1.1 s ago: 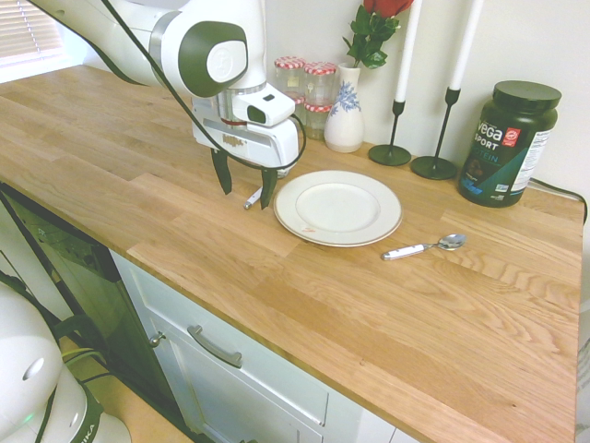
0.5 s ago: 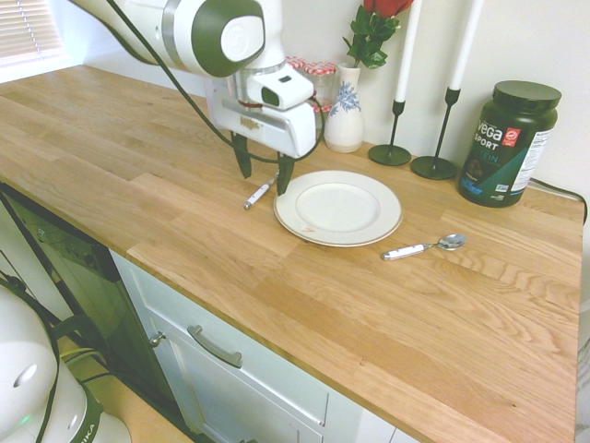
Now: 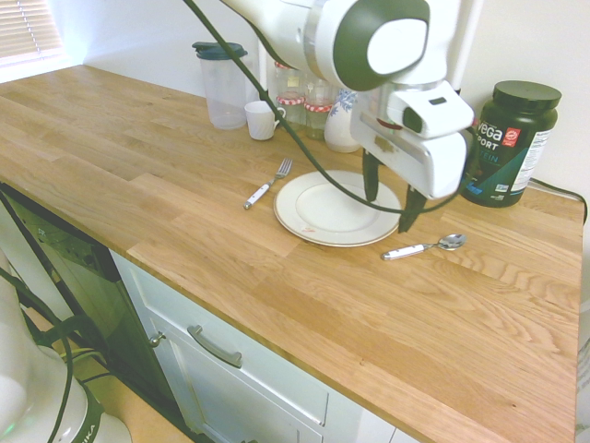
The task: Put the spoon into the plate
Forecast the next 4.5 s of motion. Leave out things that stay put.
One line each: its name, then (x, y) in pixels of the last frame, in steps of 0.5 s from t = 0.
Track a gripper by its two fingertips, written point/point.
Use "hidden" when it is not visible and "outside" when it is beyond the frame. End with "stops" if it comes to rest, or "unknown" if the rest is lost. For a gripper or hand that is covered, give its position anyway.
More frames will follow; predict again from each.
spoon with white handle: (425, 247) (425, 247) (425, 247) (425, 247) (425, 249) (430, 237) (402, 212) (344, 182) (340, 199) (341, 207)
gripper: (394, 220)/(364, 193) (432, 258)/(405, 227) (427, 269)/(402, 239) (418, 264)/(401, 243) (416, 258)/(409, 250) (414, 254)/(413, 252) (393, 172)/(392, 171) (336, 185)/(334, 185) (337, 207)/(335, 206) (336, 216)/(334, 216)

